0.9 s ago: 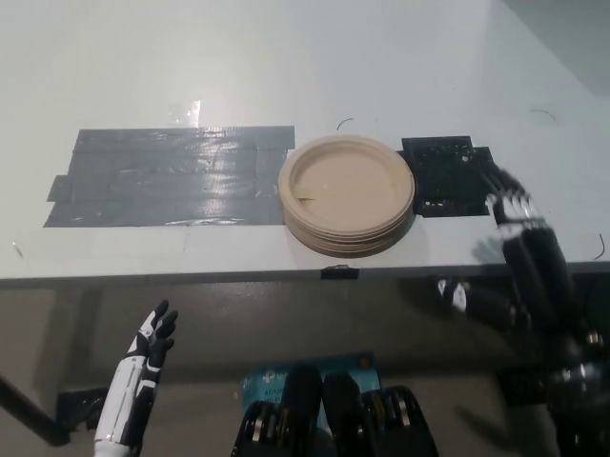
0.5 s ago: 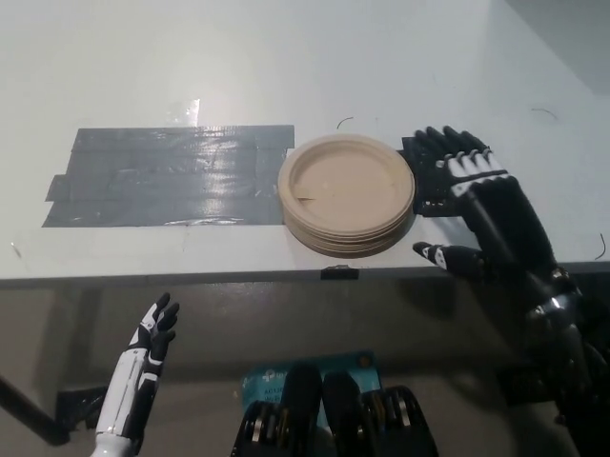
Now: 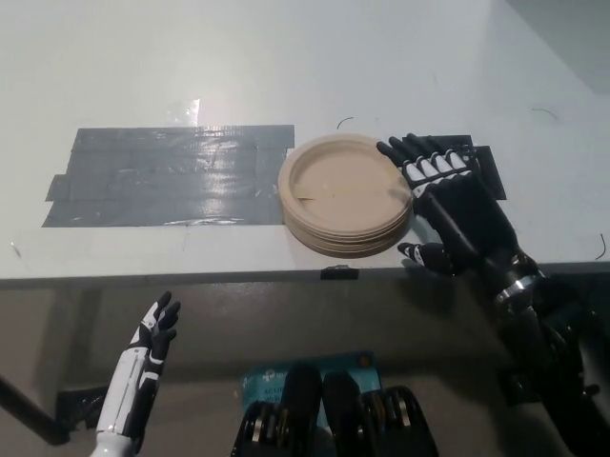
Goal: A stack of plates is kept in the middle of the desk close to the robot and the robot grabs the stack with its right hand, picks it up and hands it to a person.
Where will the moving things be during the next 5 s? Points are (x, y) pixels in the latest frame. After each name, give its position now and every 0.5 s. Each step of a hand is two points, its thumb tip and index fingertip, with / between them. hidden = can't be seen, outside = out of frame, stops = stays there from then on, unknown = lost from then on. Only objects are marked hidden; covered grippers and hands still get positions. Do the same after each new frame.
stack of beige paper plates: (346, 195) (346, 195) (346, 195) (346, 195) (342, 195) (325, 188) (316, 173) (330, 162) (343, 162) (345, 158) (344, 163)
left robot hand: (173, 331)/(169, 292) (174, 328)/(171, 289) (176, 322)/(172, 283) (178, 317)/(175, 278) (180, 315)/(177, 276) (182, 307)/(178, 268) (183, 302)/(179, 263) (182, 298)/(179, 259) (182, 298)/(179, 259) (183, 301)/(180, 263) (183, 305)/(182, 266)
right robot hand: (398, 247)/(377, 144) (395, 243)/(363, 143) (396, 243)/(361, 150) (395, 242)/(358, 155) (387, 239)/(345, 160) (368, 229)/(327, 167) (350, 216)/(323, 178) (342, 210)/(329, 168) (337, 213)/(337, 168) stops

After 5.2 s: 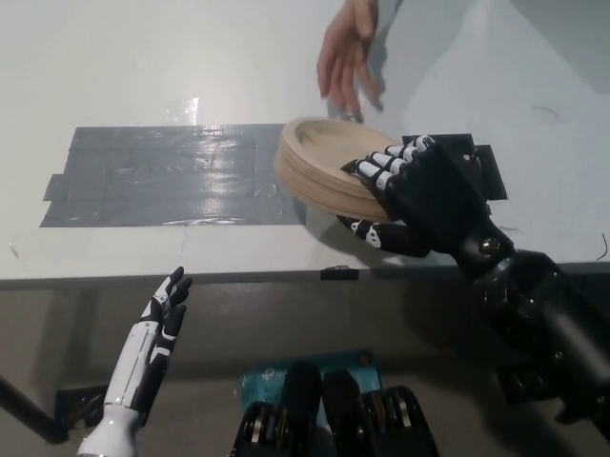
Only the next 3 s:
stack of beige paper plates: (345, 169) (338, 132) (327, 79) (322, 45) hidden hidden hidden
left robot hand: (183, 306)/(182, 267) (184, 306)/(182, 267) (184, 305)/(183, 266) (185, 304)/(183, 265) (185, 303)/(183, 264) (184, 311)/(182, 272) (182, 323)/(180, 285)
right robot hand: (336, 215)/(341, 169) (329, 178)/(332, 131) (331, 172)/(324, 103) (340, 186)/(323, 89) (365, 241)/(369, 121) (401, 345)/(445, 220) (405, 387)/(461, 285)
human hand: (367, 37)/(357, 116) (344, 89)/(329, 108) (330, 40)/(318, 60) (321, 8)/(315, 29) outside outside outside

